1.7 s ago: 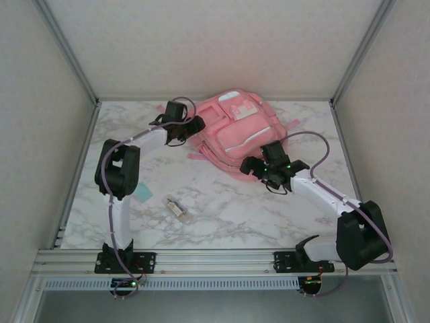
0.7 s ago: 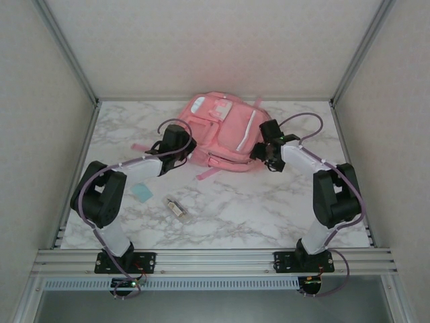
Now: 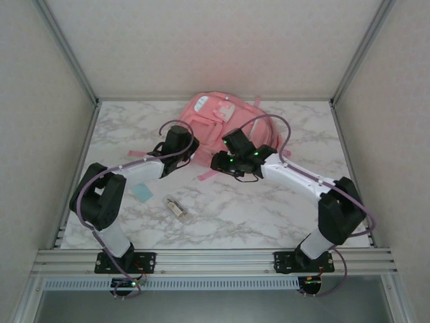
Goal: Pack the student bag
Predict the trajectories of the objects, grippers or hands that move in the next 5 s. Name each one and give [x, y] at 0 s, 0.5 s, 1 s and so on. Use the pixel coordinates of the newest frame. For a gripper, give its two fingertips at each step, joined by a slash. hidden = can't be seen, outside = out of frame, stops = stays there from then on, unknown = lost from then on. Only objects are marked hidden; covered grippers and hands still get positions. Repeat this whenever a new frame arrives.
left gripper: [198, 144]/[192, 155] [198, 145]/[193, 156] [198, 145]/[192, 156] [195, 141]/[189, 151] [204, 143]/[199, 152] [215, 147]/[211, 155] [226, 151]/[223, 157] [220, 153]/[219, 159] [201, 142]/[200, 149] [198, 146]/[196, 153] [199, 155]/[197, 161]
right gripper: [212, 168]/[215, 156] [203, 166]/[207, 157] [208, 168]/[211, 158] [234, 175]/[234, 166] [238, 176]/[238, 167] [236, 176]/[236, 167] [233, 175]/[234, 166] [251, 173]/[250, 165] [254, 169]/[252, 161] [244, 173]/[241, 164] [231, 179]/[229, 171]

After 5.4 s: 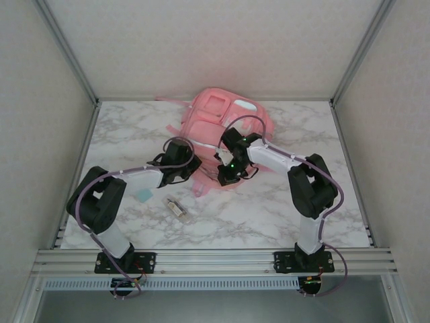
left gripper: [201, 162]/[197, 168] [201, 160]/[198, 166] [201, 159]/[198, 164] [200, 159]/[196, 165] [198, 161]/[195, 166] [198, 161]/[195, 166] [198, 161]/[195, 166] [199, 160]/[196, 165] [201, 158]/[197, 164] [204, 157]/[201, 163] [217, 157]/[214, 164]
right gripper: [220, 184]/[219, 176] [246, 169]/[242, 162] [255, 153]/[250, 146] [244, 148]/[242, 140] [229, 147]/[230, 137] [226, 147]/[228, 138] [226, 149]/[228, 139] [224, 149]/[227, 140] [228, 152]/[231, 143] [231, 154]/[233, 145] [230, 151]/[232, 141]

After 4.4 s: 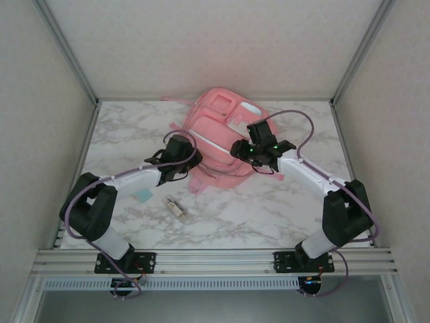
left gripper: [202, 157]/[198, 163] [215, 157]/[211, 164] [228, 157]/[224, 165] [230, 151]/[226, 163] [220, 151]/[217, 166] [224, 153]/[221, 166] [232, 155]/[228, 167] [237, 157]/[234, 167] [231, 160]/[228, 168] [210, 157]/[206, 166] [200, 153]/[198, 161]
right gripper: [231, 154]/[234, 145] [231, 152]/[232, 141] [230, 149]/[231, 137] [232, 147]/[233, 135] [230, 149]/[232, 137] [236, 147]/[239, 137] [245, 143]/[248, 135] [253, 141]/[255, 134] [253, 141]/[256, 134] [255, 140]/[257, 133] [257, 136]/[261, 127]

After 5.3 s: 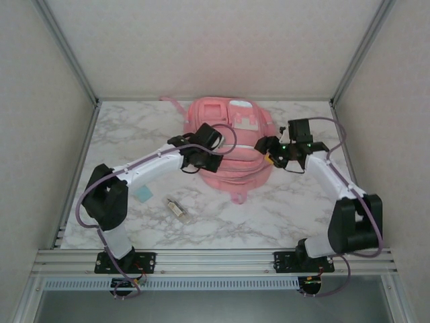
small clear plastic case: [177, 209] [177, 209] [177, 209] [177, 209] [177, 209] [177, 209] [177, 209] [206, 189] [241, 164] [272, 145] [283, 151]
left gripper: [220, 161]/[216, 172] [234, 166]/[229, 176] [222, 166]/[217, 175] [213, 156]/[208, 164] [195, 148]/[193, 156] [171, 142]/[174, 151] [148, 135]/[155, 145] [166, 137]/[171, 148] [196, 142]/[196, 154] [222, 148]/[218, 160] [239, 160]/[230, 170]
right gripper: [267, 158]/[257, 145] [259, 165]/[252, 149] [256, 162]/[251, 154] [244, 158]/[245, 150] [225, 171]/[224, 158] [200, 194]/[193, 175] [174, 217]/[161, 192] [197, 200]/[189, 179] [232, 172]/[231, 158] [262, 151]/[266, 142] [274, 154]/[278, 145]

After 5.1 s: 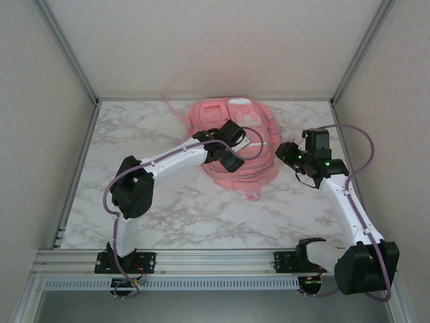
small clear plastic case: [285, 153] [278, 155] [259, 159] [251, 150] [247, 145] [245, 142] hidden hidden hidden hidden hidden
light blue sticky note pad: hidden hidden hidden hidden hidden [142, 192] [142, 192] [142, 192] [142, 192] [142, 192] [154, 177]
left gripper: [243, 163]/[232, 172] [237, 157]/[231, 164] [237, 145]/[232, 153] [238, 145]/[233, 153] [238, 145]/[233, 153] [236, 144]/[231, 153] [221, 142]/[218, 156] [170, 148]/[170, 163] [163, 170]/[148, 186] [155, 187]/[134, 201] [162, 172]/[151, 182]
right gripper: [277, 155]/[281, 146] [272, 157]/[274, 148] [261, 162]/[256, 153] [256, 160]/[247, 146] [250, 155]/[246, 146] [249, 148]/[252, 139] [255, 153]/[258, 141] [254, 152]/[258, 141] [251, 151]/[255, 140] [249, 150]/[253, 139] [233, 154]/[237, 142]

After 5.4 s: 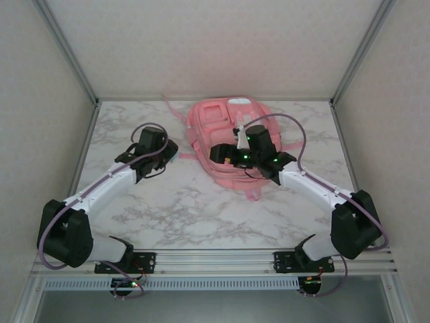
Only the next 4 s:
light blue sticky note pad: [172, 155] [188, 153] [188, 151] [191, 150] [222, 136] [283, 147] [287, 157] [273, 159] [257, 150]
left gripper: [177, 148]/[170, 157] [191, 146]/[185, 156] [190, 143]/[185, 155] [192, 141]/[187, 153] [203, 127]/[208, 138] [240, 153]/[233, 164] [247, 164]/[237, 173] [243, 156]/[236, 163] [243, 151]/[236, 158]
right gripper: [212, 159]/[213, 147] [198, 163]/[199, 154] [190, 155]/[191, 147] [192, 155]/[194, 147] [225, 145]/[228, 137] [277, 159]/[284, 148] [282, 167]/[289, 156] [272, 168]/[278, 158] [260, 157]/[264, 149]

